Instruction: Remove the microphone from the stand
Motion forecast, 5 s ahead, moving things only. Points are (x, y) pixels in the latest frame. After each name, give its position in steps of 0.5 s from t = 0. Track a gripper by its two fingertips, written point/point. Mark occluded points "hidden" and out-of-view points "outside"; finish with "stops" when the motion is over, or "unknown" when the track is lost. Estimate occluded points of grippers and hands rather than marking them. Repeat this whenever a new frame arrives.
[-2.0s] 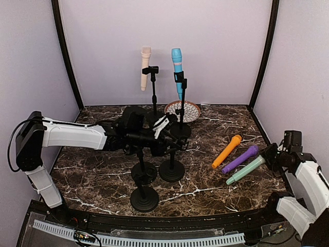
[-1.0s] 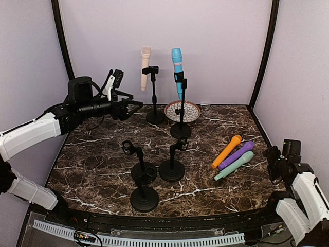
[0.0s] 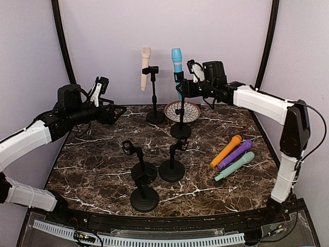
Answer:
blue microphone: (178, 71) (178, 71) (178, 71) (180, 71) (190, 77) (203, 86) (206, 101) (200, 110) (198, 111) (196, 112) (195, 113)
tall black microphone stand: (181, 112) (181, 112) (181, 112) (182, 112) (190, 122) (201, 138) (204, 157) (198, 166) (197, 167) stops
robot's left gripper: (114, 103)/(126, 109) (113, 103)/(125, 109) (113, 103)/(126, 109) (112, 101)/(124, 107) (121, 103)/(131, 113) (151, 121)/(160, 138) (173, 150)/(179, 170) (187, 170)/(190, 190) (190, 168)/(194, 187) (192, 167)/(196, 183) (192, 164)/(196, 176)
robot's right gripper: (177, 88)/(188, 87) (180, 82)/(187, 81) (179, 81)/(184, 80) (181, 80)/(185, 79) (196, 76)/(200, 75) (217, 79)/(221, 78) (211, 114)/(215, 113) (205, 121)/(209, 120) (202, 125)/(205, 123) stops

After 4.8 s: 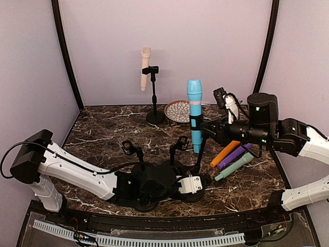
blue microphone: (195, 113) (194, 114) (194, 113) (194, 113) (193, 114) (193, 114) (193, 114) (193, 115) (194, 116) (192, 118) (191, 120)
robot's left gripper: (193, 166)/(196, 179) (191, 165)/(194, 176) (191, 166)/(194, 173) (190, 167)/(193, 174) (191, 163)/(197, 184) (193, 166)/(195, 181) (190, 166)/(191, 174) (191, 167)/(192, 171) (193, 172)/(194, 174) (191, 174)/(193, 175) (191, 175)/(194, 176)
robot's right gripper: (200, 126)/(204, 124) (199, 127)/(203, 125) (199, 127)/(203, 125) (199, 127)/(203, 125) (199, 128)/(202, 125) (199, 128)/(202, 126) (198, 128)/(202, 126) (200, 129)/(203, 127) (200, 129)/(203, 127) (199, 132)/(201, 129) (199, 135)/(201, 132)

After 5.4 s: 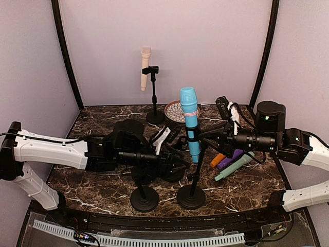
robot's left gripper: (184, 158)/(190, 166) (189, 173)/(190, 190) (192, 179)/(191, 192) (194, 173)/(193, 185) (191, 167)/(191, 179) (191, 170)/(191, 178) (189, 171)/(191, 179) (188, 168)/(191, 184) (189, 168)/(190, 178) (189, 172)/(190, 175) (189, 170)/(190, 172)

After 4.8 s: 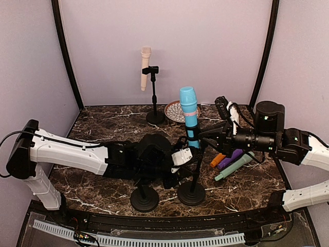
blue microphone: (191, 121) (193, 117) (191, 122) (197, 138) (195, 149) (194, 151) (194, 151) (194, 151) (195, 151) (196, 149) (199, 146)
tall black microphone stand: (195, 174) (194, 174) (193, 177) (192, 186) (191, 190) (191, 191) (191, 191) (191, 191) (191, 191) (191, 190) (190, 188)
robot's left gripper: (190, 170)/(191, 173) (189, 170)/(190, 172) (185, 172)/(185, 174) (186, 179)/(187, 182) (182, 171)/(185, 184) (178, 150)/(188, 168) (184, 154)/(197, 168) (187, 155)/(200, 169) (193, 156)/(200, 164) (195, 156)/(201, 164) (196, 155)/(203, 164)
robot's right gripper: (199, 136)/(201, 133) (200, 132)/(202, 129) (195, 138)/(201, 126) (194, 133)/(205, 121) (193, 128)/(204, 117) (185, 136)/(195, 125) (184, 139)/(192, 130) (184, 142)/(189, 136) (185, 142)/(190, 136) (188, 138)/(195, 132) (192, 131)/(200, 127)

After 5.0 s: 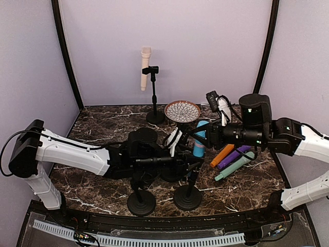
blue microphone: (199, 146) (199, 146) (198, 147) (200, 145) (199, 143) (199, 137) (198, 139) (198, 139) (198, 139) (197, 142) (198, 146)
tall black microphone stand: (190, 188) (190, 188) (190, 188) (191, 187) (190, 186) (189, 181) (189, 181) (188, 181) (188, 181) (187, 182) (187, 184)
robot's left gripper: (196, 155)/(203, 163) (196, 155)/(202, 163) (196, 156)/(202, 164) (197, 155)/(203, 163) (196, 153)/(203, 162) (187, 157)/(199, 172) (184, 157)/(199, 172) (189, 159)/(196, 165) (190, 161)/(194, 165) (188, 165)/(192, 169) (188, 166)/(191, 171)
robot's right gripper: (192, 131)/(199, 128) (192, 130)/(200, 127) (190, 134)/(197, 129) (192, 130)/(199, 126) (190, 128)/(198, 124) (192, 122)/(201, 118) (190, 123)/(200, 121) (191, 124)/(201, 123) (190, 126)/(205, 123) (193, 138)/(209, 131) (189, 139)/(198, 134)

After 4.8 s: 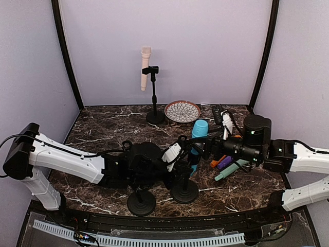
blue microphone: (197, 145) (198, 147) (201, 146) (205, 144) (206, 141) (207, 138) (208, 135) (224, 113) (242, 90) (232, 116) (226, 133)
robot's left gripper: (189, 166)/(192, 171) (189, 167)/(192, 172) (192, 166)/(194, 172) (193, 166)/(196, 171) (194, 164)/(197, 169) (194, 164)/(197, 169) (194, 164)/(197, 169) (195, 164)/(197, 169) (194, 168)/(196, 173) (187, 174)/(188, 180) (185, 166)/(190, 183)
robot's right gripper: (190, 140)/(203, 133) (190, 140)/(197, 135) (195, 136)/(202, 133) (200, 133)/(208, 131) (200, 129)/(209, 128) (201, 126)/(210, 125) (202, 122)/(211, 121) (205, 118)/(214, 118) (239, 73)/(248, 77) (231, 108)/(238, 112) (224, 125)/(229, 130)

